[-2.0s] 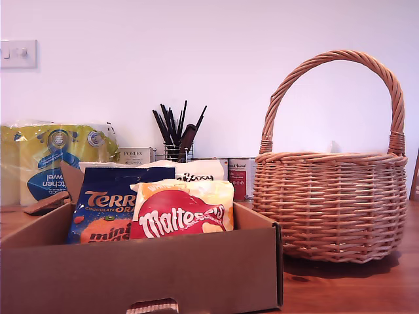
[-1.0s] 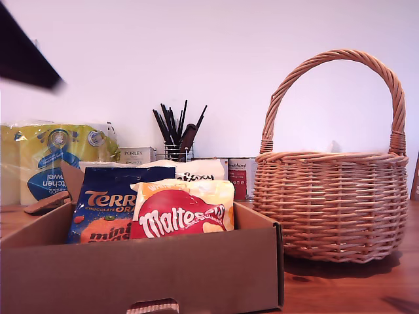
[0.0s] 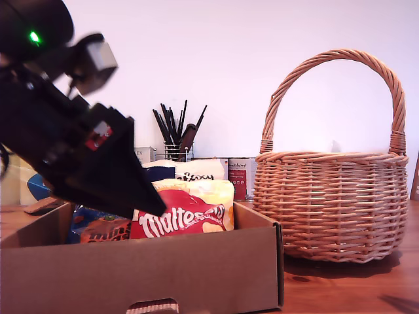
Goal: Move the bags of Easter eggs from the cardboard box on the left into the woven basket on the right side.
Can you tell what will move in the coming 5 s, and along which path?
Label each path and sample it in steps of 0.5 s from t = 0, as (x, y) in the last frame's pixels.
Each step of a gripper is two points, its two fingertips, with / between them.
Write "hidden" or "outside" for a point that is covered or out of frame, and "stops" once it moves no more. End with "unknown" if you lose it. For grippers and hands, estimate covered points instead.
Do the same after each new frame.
red Maltesers bag: (181, 226) (183, 227) (188, 221) (193, 208) (215, 102) (255, 71) (310, 92) (323, 136) (318, 148) hidden hidden
black robot gripper: (163, 211)/(161, 200) (194, 226)/(182, 213) (198, 216)/(192, 210) (199, 196)/(194, 193) (221, 68)/(215, 72) (255, 33)/(247, 39) (315, 62)/(304, 67) (330, 96)/(310, 100) (327, 99)/(308, 103) (322, 106)/(309, 109) (289, 112)/(282, 114)

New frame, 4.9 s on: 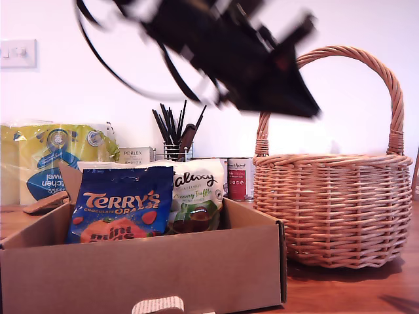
blue Terry's mini eggs bag: (120, 219) (120, 219) (120, 219) (120, 219) (117, 218) (111, 207) (126, 216) (151, 179) (179, 130) (231, 92) (311, 106)
cardboard box: (144, 251) (144, 251) (144, 251) (144, 251) (144, 251) (144, 251) (173, 250) (176, 249) (170, 250) stops
black robot gripper: (319, 113)/(312, 115) (168, 105)/(163, 107) (131, 104)/(127, 106) (136, 154)/(138, 152) (122, 190)/(127, 181) (109, 202)/(115, 192) (114, 254)/(125, 233) (141, 218)/(149, 200) (172, 158)/(175, 146) (228, 109)/(223, 103) (313, 113)/(299, 111)

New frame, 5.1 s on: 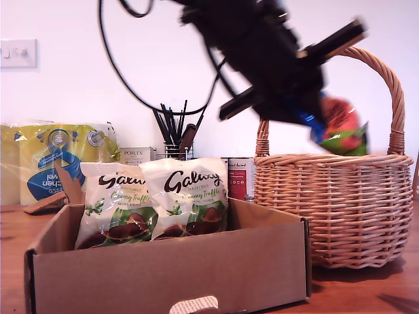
blue Terry's mini eggs bag: (324, 120) (320, 122) (314, 131) (308, 137) (297, 123) (286, 110) (296, 131) (295, 157) (324, 183) (326, 180) (326, 180)
black robot gripper: (327, 124)/(312, 124) (324, 129)/(312, 130) (329, 128)/(307, 136) (334, 122)/(299, 137) (332, 103)/(287, 116) (330, 83)/(276, 96) (353, 98)/(287, 109) (361, 133)/(288, 134) (372, 154)/(318, 144) (330, 101)/(304, 94) (265, 122)/(257, 118)

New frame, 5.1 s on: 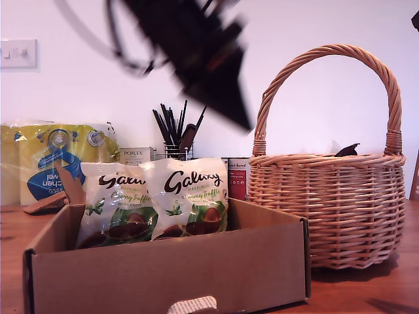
white Galaxy mini eggs bag: (188, 206) (188, 206) (188, 206) (189, 207) (195, 206) (201, 206) (199, 189) (204, 140) (233, 81) (270, 62) (292, 72)
black robot gripper: (250, 130)/(246, 127) (191, 121)/(192, 118) (202, 126)/(182, 122) (216, 186)/(193, 177) (214, 222)/(195, 209) (209, 247)/(196, 231) (208, 219)/(200, 209) (216, 167)/(208, 161) (250, 112)/(240, 110) (290, 88)/(276, 89) (308, 97)/(293, 98)

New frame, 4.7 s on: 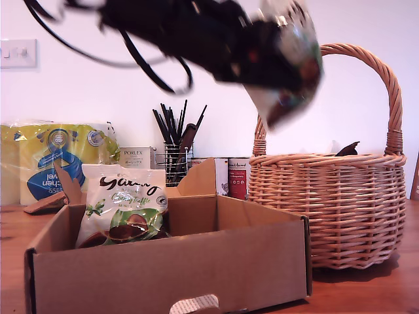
white Galaxy mini eggs bag: (282, 63) (298, 77) (314, 91) (317, 113) (310, 140) (303, 167) (300, 178) stops
black robot gripper: (302, 87)/(286, 89) (312, 104)/(297, 104) (322, 120)/(308, 120) (312, 122)/(300, 120) (290, 113)/(278, 110) (267, 104)/(256, 100) (229, 102)/(220, 98) (180, 105)/(175, 102) (131, 107)/(130, 105) (139, 174)/(134, 167) (142, 220)/(138, 207)

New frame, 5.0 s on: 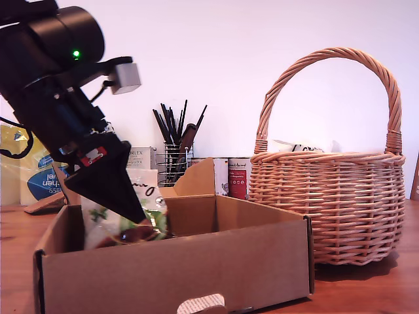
white Galaxy mini eggs bag: (125, 215) (141, 217) (154, 181) (166, 144) (199, 93) (280, 77) (312, 95) (339, 130) (354, 152) stops
black robot gripper: (142, 220)/(138, 207) (154, 230)/(153, 215) (163, 195)/(162, 182) (173, 160)/(171, 149) (204, 108)/(197, 102) (293, 87)/(274, 85) (329, 106)/(302, 103) (349, 102)/(306, 103) (329, 113)/(297, 114) (256, 109)/(242, 107) (139, 70)/(130, 69)

